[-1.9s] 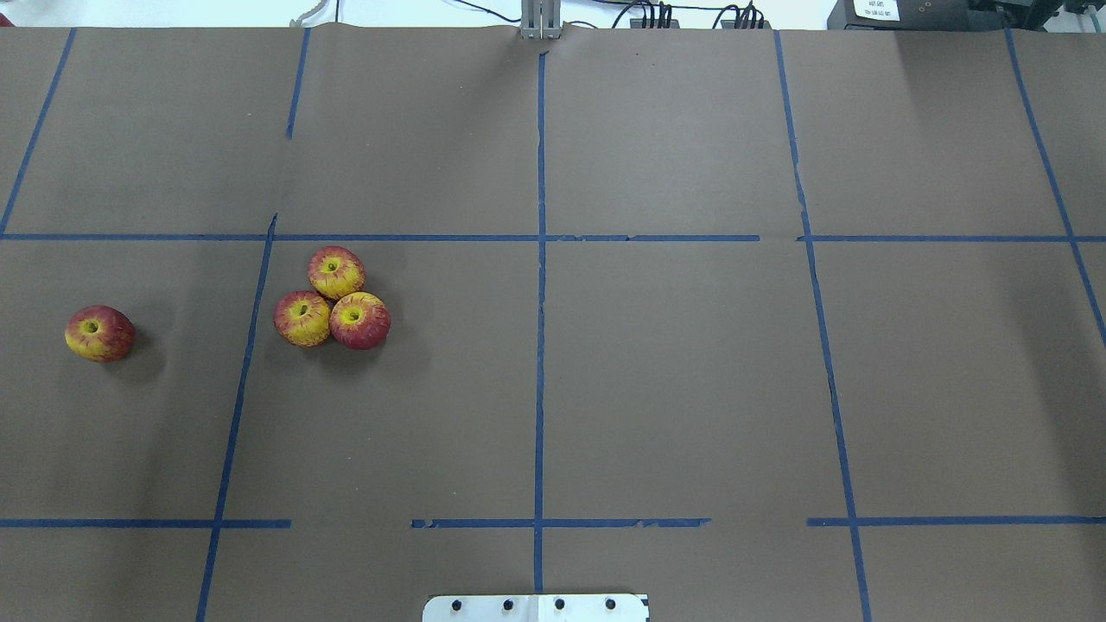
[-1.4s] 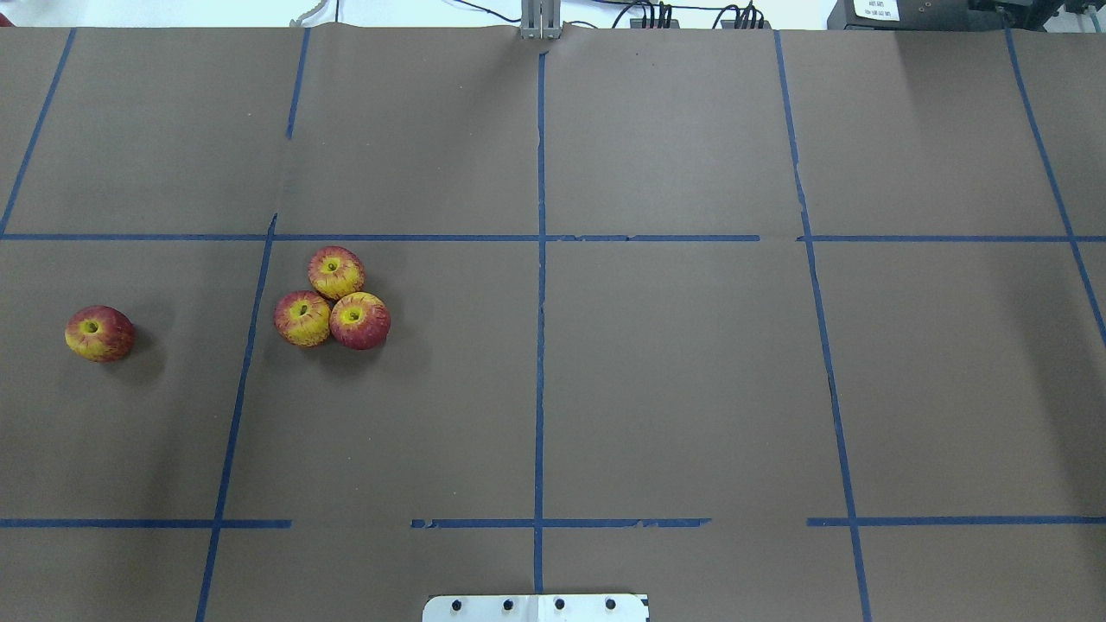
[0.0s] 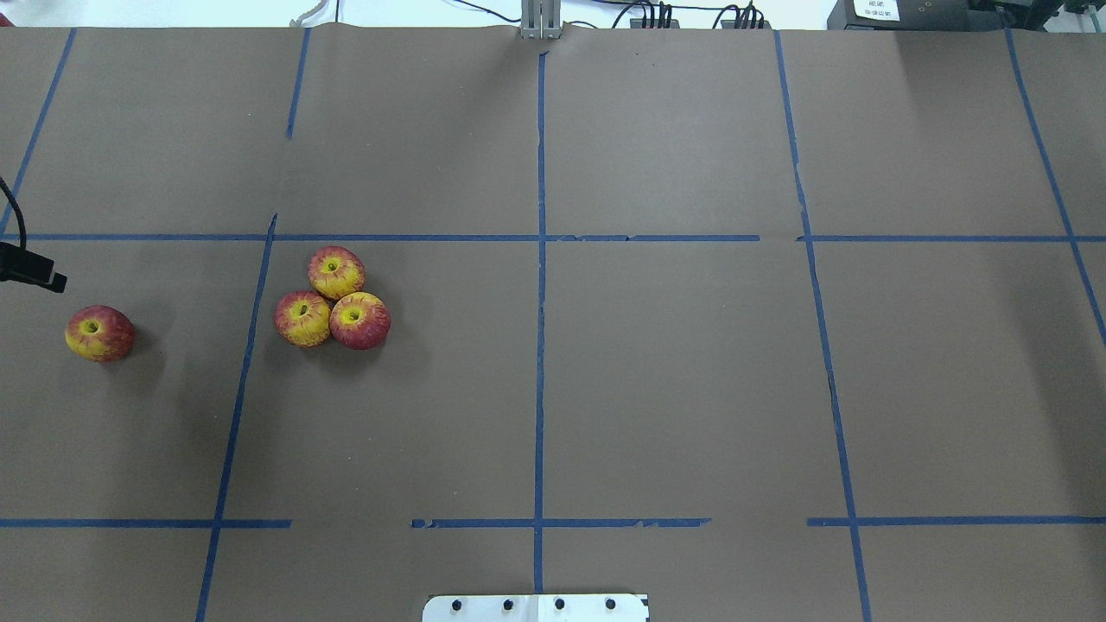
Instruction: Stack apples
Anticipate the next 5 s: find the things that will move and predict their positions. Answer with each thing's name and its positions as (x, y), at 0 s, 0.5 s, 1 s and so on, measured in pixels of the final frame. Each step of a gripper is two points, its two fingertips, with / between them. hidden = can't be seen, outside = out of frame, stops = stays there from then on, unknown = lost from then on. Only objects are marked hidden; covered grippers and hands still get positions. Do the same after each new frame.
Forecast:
red-yellow apple: (100, 333) (100, 333) (100, 333) (99, 328) (106, 316) (208, 274) (285, 289) (309, 294) stops
robot's left gripper: outside/(58, 284) (49, 318)/(114, 319) (66, 341)/(132, 342) (69, 338)/(130, 339) (87, 320)/(139, 321) (193, 281)/(243, 273) (281, 302)/(331, 291) (292, 305)/(341, 294) (292, 295)/(341, 285) (297, 304)/(347, 295) (296, 305)/(349, 296)

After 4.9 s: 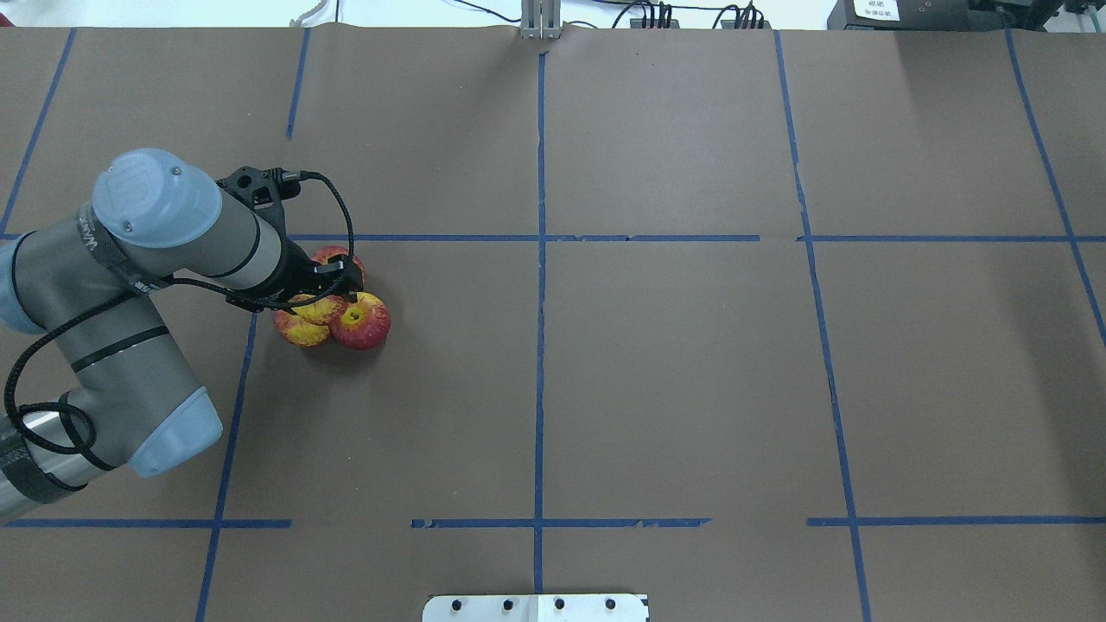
robot's left gripper: (297, 306)/(349, 297) (283, 289)/(348, 277) (208, 243)/(286, 232) (14, 217)/(103, 226) outside outside outside outside outside stops

